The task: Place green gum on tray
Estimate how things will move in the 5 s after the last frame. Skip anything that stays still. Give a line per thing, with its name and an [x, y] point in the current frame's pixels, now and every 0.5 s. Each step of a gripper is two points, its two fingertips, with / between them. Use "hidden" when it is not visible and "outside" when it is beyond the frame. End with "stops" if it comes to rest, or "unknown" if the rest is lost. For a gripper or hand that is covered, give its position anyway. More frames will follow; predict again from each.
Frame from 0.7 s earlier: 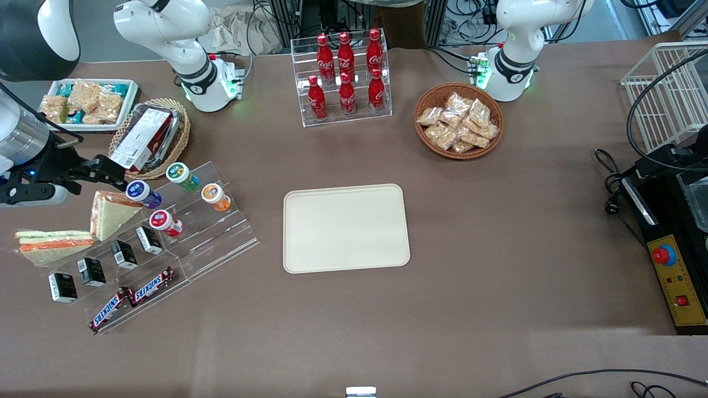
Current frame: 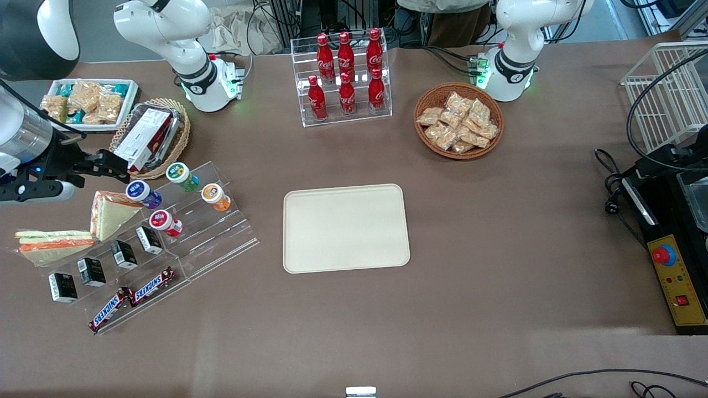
green gum bottle: [181, 176] [181, 176] [181, 176] [181, 176] [181, 176] [181, 176] [168, 168] [165, 161] [213, 167] [280, 197] [295, 206]
gripper: [87, 183]/[128, 179] [106, 170]/[144, 166] [134, 175]/[168, 171] [153, 181]/[185, 177] [161, 181]/[192, 177] [168, 181]/[189, 178] [164, 180]/[184, 177] [131, 158]/[154, 154] [204, 153]/[228, 153] [265, 199]/[285, 202] [290, 205]/[307, 208]

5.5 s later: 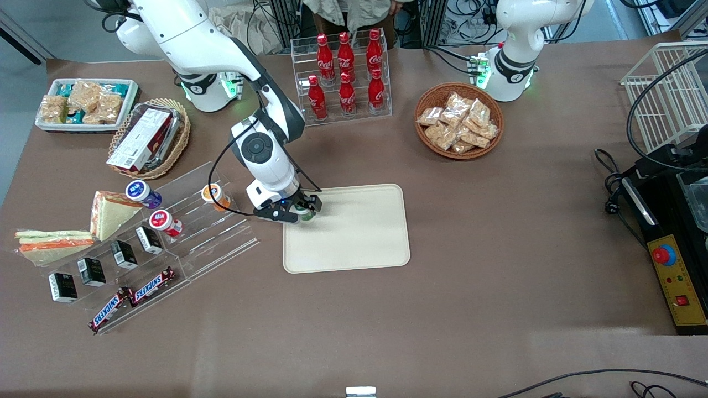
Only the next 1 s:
gripper: [290, 209]/[316, 213] [290, 208]/[317, 213] [269, 171]/[305, 174]

